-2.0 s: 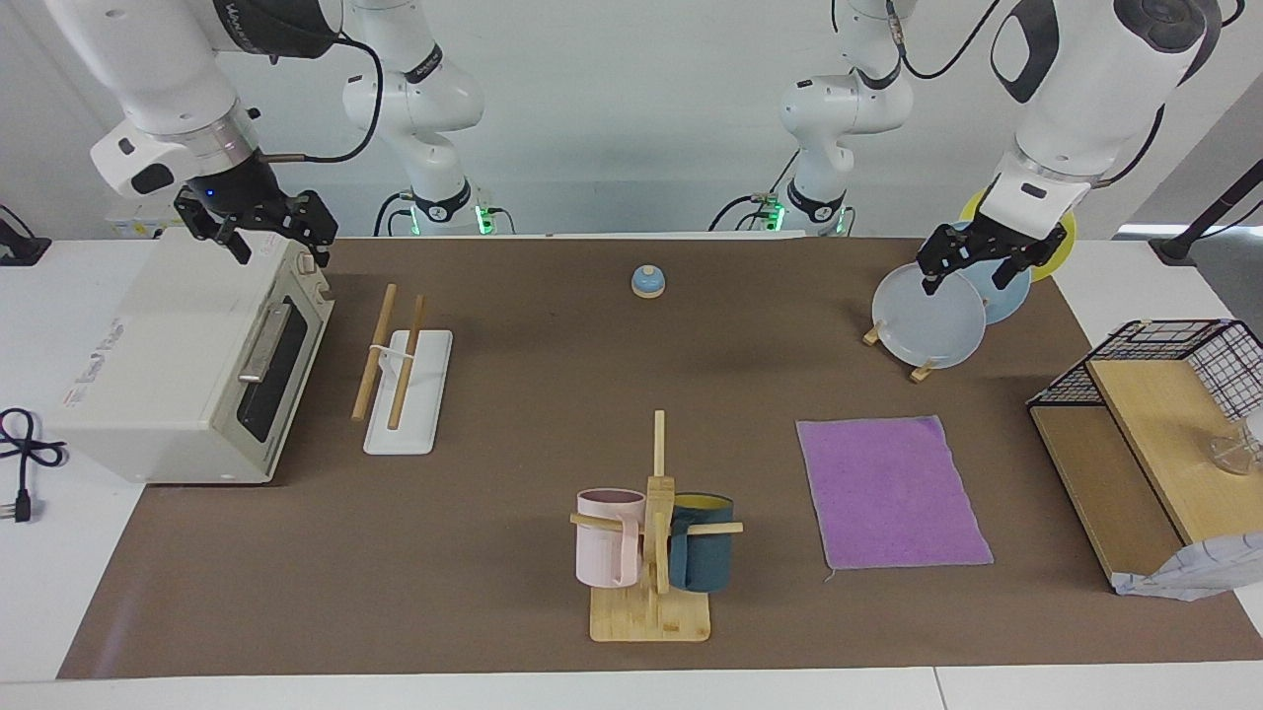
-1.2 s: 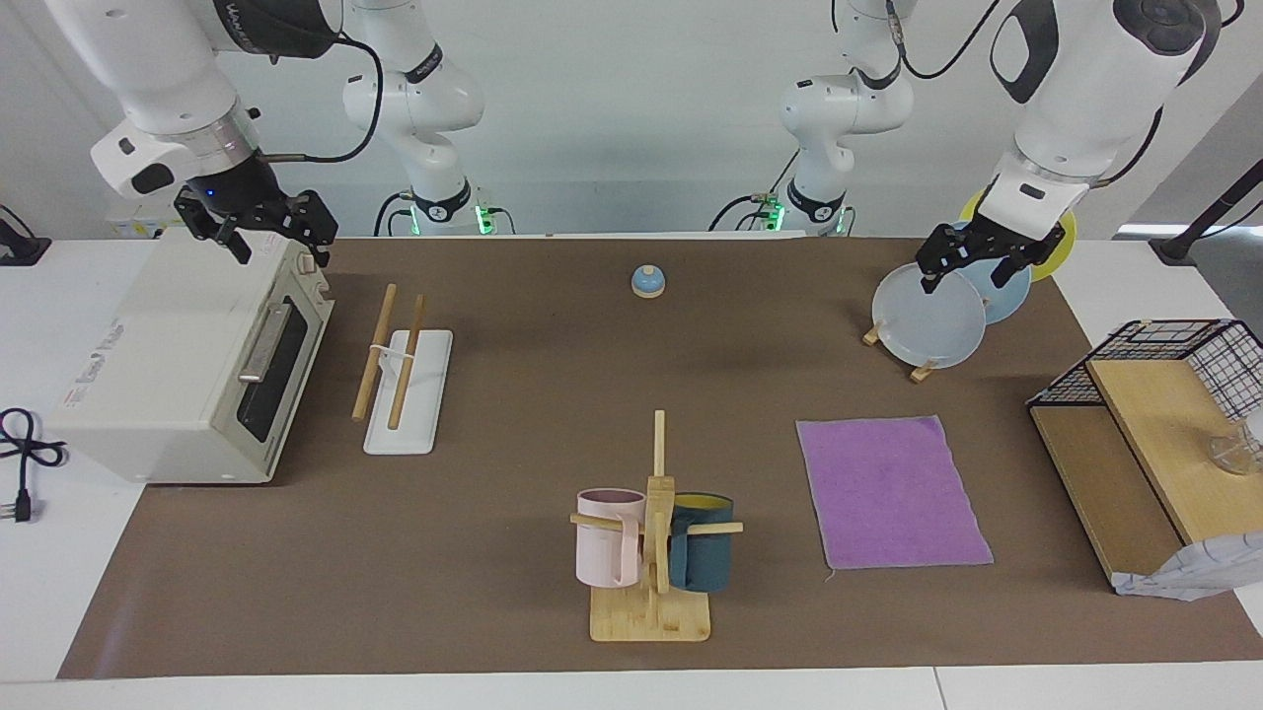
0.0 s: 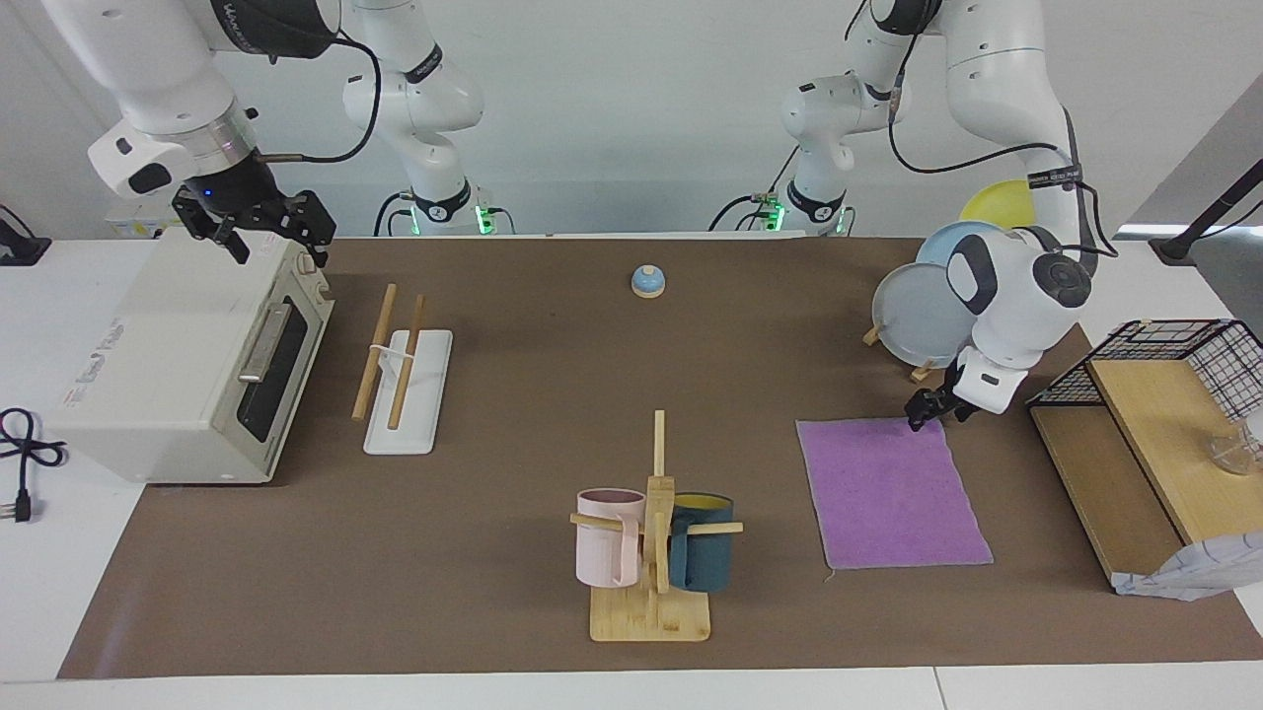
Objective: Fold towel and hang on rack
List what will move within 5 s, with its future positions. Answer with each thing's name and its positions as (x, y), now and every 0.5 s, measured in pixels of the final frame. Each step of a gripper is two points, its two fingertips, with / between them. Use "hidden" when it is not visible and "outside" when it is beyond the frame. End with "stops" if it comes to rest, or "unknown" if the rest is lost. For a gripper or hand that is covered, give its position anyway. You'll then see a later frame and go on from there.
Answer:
purple and grey towel: (892, 491) (892, 491) (892, 491) (892, 491) (892, 491) (889, 492) (881, 495) (842, 485) stops
robot's left gripper: (917, 429)/(960, 420) (923, 435)/(950, 426) (937, 437)/(959, 429) (935, 437)/(950, 432) (940, 434)/(941, 434) (938, 434)/(939, 434) (901, 423)/(902, 424) (788, 416)/(789, 417) (777, 417)/(809, 420) (819, 424)/(872, 430) (828, 437)/(869, 445)

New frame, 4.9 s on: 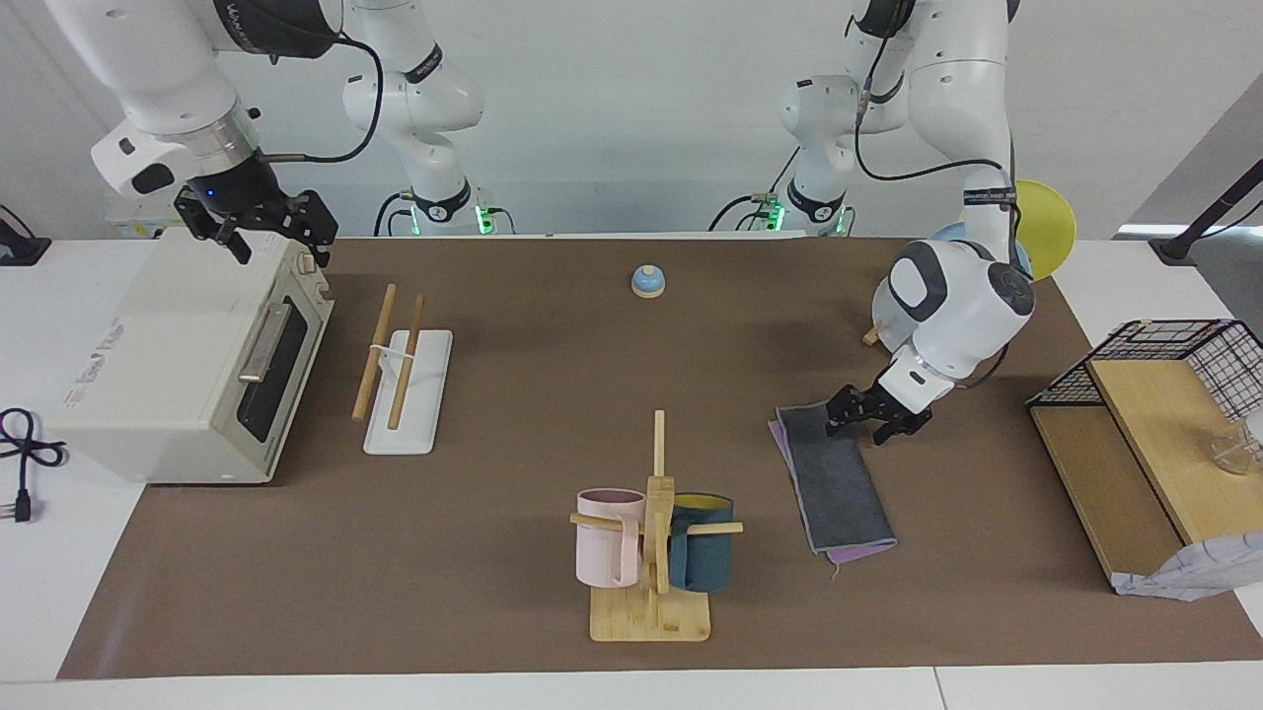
purple and grey towel: (833, 483) (833, 483) (833, 483) (833, 483) (838, 467) (778, 409) (726, 362) (698, 346) (662, 332) stops
robot's left gripper: (832, 435)/(876, 443) (826, 441)/(862, 447) (831, 446)/(855, 450) (841, 449)/(842, 449) (838, 434)/(839, 434) (792, 387)/(792, 387) (732, 331)/(731, 330) (709, 319)/(708, 318) (670, 304)/(669, 304) stops
robot's right gripper: (246, 256)/(320, 260) (246, 256)/(320, 260) (246, 256)/(320, 260) (246, 256)/(320, 260) (247, 256)/(321, 260) (341, 280)/(395, 282) (490, 280)/(511, 299) (566, 269)/(564, 307) (634, 250)/(631, 289) (633, 282)/(631, 323) (643, 297)/(645, 320)

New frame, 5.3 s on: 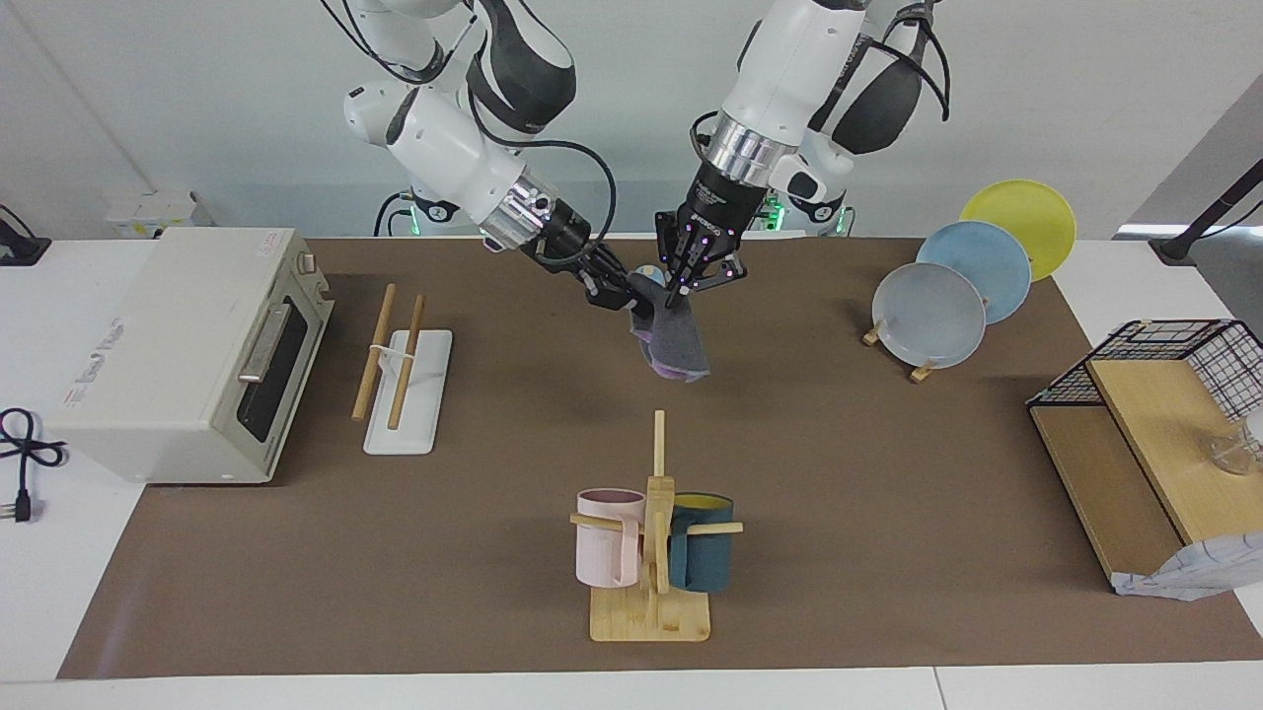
purple and grey towel: (671, 329) (671, 333) (613, 356) (525, 364) (429, 360) (385, 348) (378, 343) (392, 355) (405, 357) stops
robot's left gripper: (672, 305)/(671, 304) (677, 309)/(674, 306) (699, 317)/(658, 283) (786, 357)/(746, 315) (904, 391)/(886, 349) (946, 381)/(963, 349) (942, 333)/(999, 321) (922, 279)/(985, 275) stops
robot's right gripper: (646, 308)/(646, 312) (646, 310)/(646, 310) (627, 312)/(627, 313) (499, 334)/(500, 334) (380, 334)/(381, 334) (314, 313)/(316, 313) (311, 310)/(315, 310) (283, 306)/(339, 308) (258, 278)/(330, 280) (244, 262)/(318, 266) (249, 278)/(323, 281)

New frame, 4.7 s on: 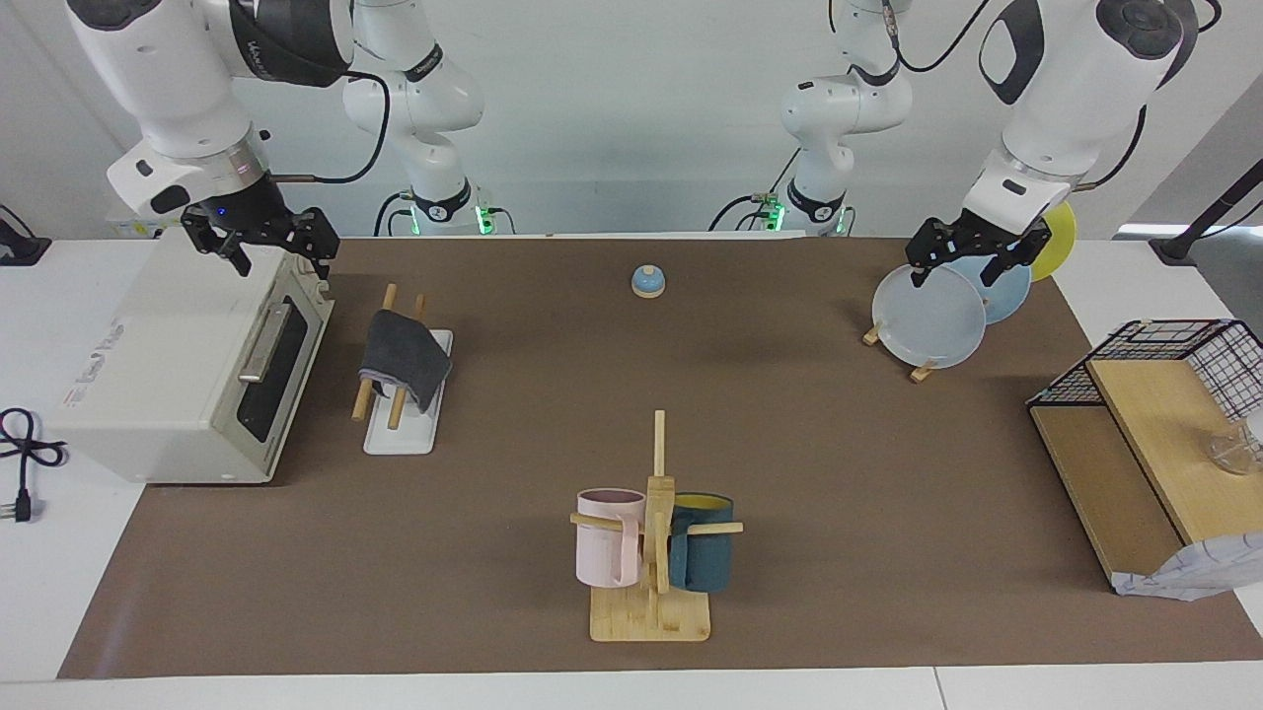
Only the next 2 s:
robot's right gripper: (246, 269)/(319, 272) (243, 274)/(317, 277) (236, 273)/(310, 277) (217, 272)/(291, 278) (230, 272)/(303, 276)

